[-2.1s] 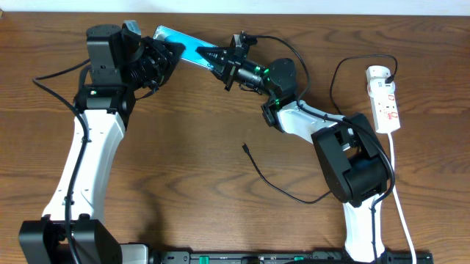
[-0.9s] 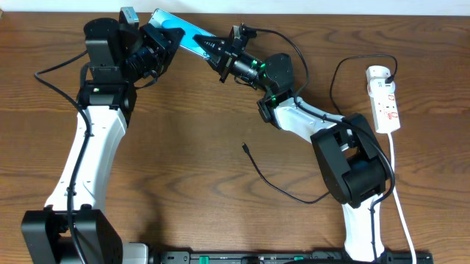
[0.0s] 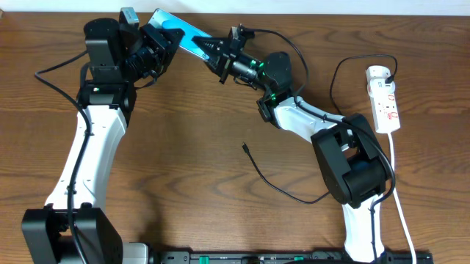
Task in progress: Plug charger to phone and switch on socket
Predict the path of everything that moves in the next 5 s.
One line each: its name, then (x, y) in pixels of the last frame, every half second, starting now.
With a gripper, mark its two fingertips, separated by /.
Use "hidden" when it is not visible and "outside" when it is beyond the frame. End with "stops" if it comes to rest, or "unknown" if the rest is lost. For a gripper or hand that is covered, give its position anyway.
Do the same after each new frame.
blue Galaxy smartphone: (181, 34) (183, 34) (169, 40) (157, 48) (160, 59) (161, 60) (166, 69) (183, 85) (185, 96) (183, 95) (179, 94)
robot's left gripper: (181, 34)/(182, 33) (183, 33)/(184, 32) (171, 34)/(171, 33) (153, 48)/(154, 47) (159, 58)/(159, 57) (159, 58)/(159, 57) (162, 67)/(162, 66) (182, 85)/(183, 84) (188, 97)/(188, 96) (188, 95)/(188, 94) (171, 91)/(172, 90)
robot's right gripper: (194, 43)/(193, 46) (189, 40)/(185, 64) (198, 39)/(195, 63) (247, 46)/(245, 59) (261, 41)/(260, 60) (263, 65)/(277, 89) (291, 98)/(324, 111) (272, 124)/(309, 123) (255, 144)/(289, 133) (244, 157)/(274, 143) (236, 155)/(266, 141)

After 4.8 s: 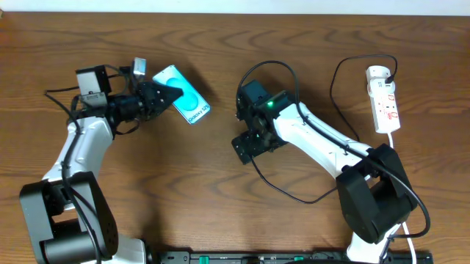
blue Galaxy smartphone: (181, 95) (175, 93) (171, 92) stops
robot's right gripper: (240, 157)/(270, 143) (237, 158)/(264, 145) (241, 159)/(261, 150) (244, 159)/(257, 152) (238, 163)/(251, 156) (239, 158)/(252, 151) (242, 154)/(248, 150) (243, 154)/(243, 154) (242, 155)/(245, 153) (263, 153)/(263, 153) (272, 149)/(277, 148)

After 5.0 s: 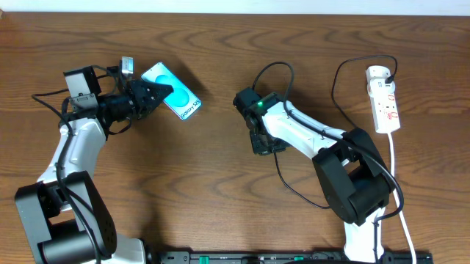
black charging cable: (351, 122) (351, 122) (351, 122) (351, 122) (351, 122) (351, 122) (351, 122) (351, 122) (351, 122) (345, 126) (333, 140)
robot's right gripper: (272, 149)/(277, 148) (271, 148)/(277, 147) (268, 149)/(275, 148) (262, 151)/(269, 150) (264, 154)/(272, 153) (265, 157)/(271, 157) (262, 152)/(268, 152) (265, 151)/(265, 151) (261, 153)/(261, 153) (244, 147)/(244, 147) (230, 150)/(230, 150)

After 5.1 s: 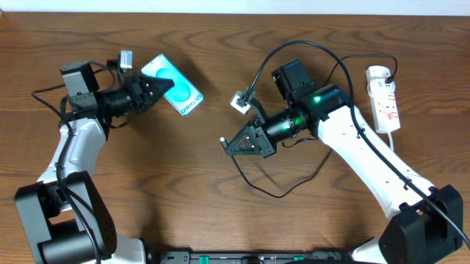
blue Galaxy smartphone: (172, 85) (171, 76) (170, 66) (171, 65) (193, 71) (191, 70) (185, 72) (179, 75) (175, 77) (177, 81) (181, 90)
black charging cable: (330, 143) (324, 143) (318, 142) (316, 140) (316, 140) (316, 140) (319, 140) (323, 140) stops
robot's left gripper: (171, 82)/(171, 82) (168, 64)/(168, 64) (168, 64)/(168, 63) (171, 64)/(171, 63) (192, 69)/(192, 69) (189, 68)/(189, 67) (191, 74)/(191, 74) (173, 75)/(173, 75) (173, 75)/(173, 75) (172, 76)/(171, 75) (188, 107)/(188, 106)
robot's right gripper: (227, 150)/(227, 150) (216, 138)/(216, 138) (214, 135)/(214, 135) (210, 126)/(210, 126) (210, 126)/(210, 126) (213, 126)/(213, 126) (209, 128)/(209, 128) (218, 124)/(218, 124) stops

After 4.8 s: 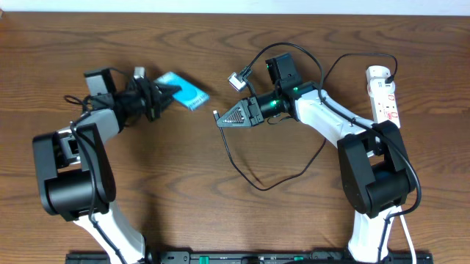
blue Galaxy smartphone: (181, 90) (180, 90) (179, 91) (179, 91) (182, 89) (178, 84) (179, 76) (179, 74) (178, 73) (178, 72) (187, 73)
robot's left gripper: (181, 92)/(181, 91) (196, 104)/(196, 103) (194, 101)/(195, 100) (179, 90)/(179, 89) (181, 87)/(181, 86) (176, 81)/(176, 81) (177, 74)/(177, 73) (177, 71)/(177, 71) (177, 69)/(177, 69) (177, 69)/(177, 69) (186, 71)/(186, 71)
robot's right gripper: (218, 123)/(218, 123) (218, 123)/(218, 123) (218, 122)/(218, 122) (217, 123)/(217, 123) (214, 126)/(214, 126) (208, 129)/(208, 129) (208, 127)/(208, 127) (204, 115)/(204, 115) stops

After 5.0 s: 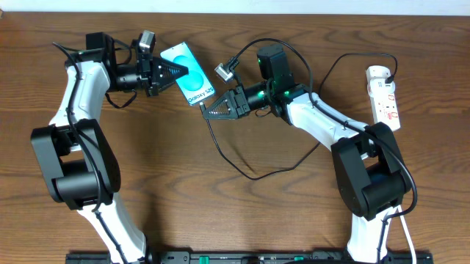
robot's right gripper: (204, 115)/(204, 115) (208, 113)/(208, 113) (210, 113)/(210, 113) (211, 116)/(211, 116) (210, 116)/(210, 116) (210, 115)/(210, 115) (209, 114)/(209, 114) (209, 114)/(209, 114) (209, 114)/(209, 114) (210, 114)/(210, 114) (213, 111)/(213, 111)

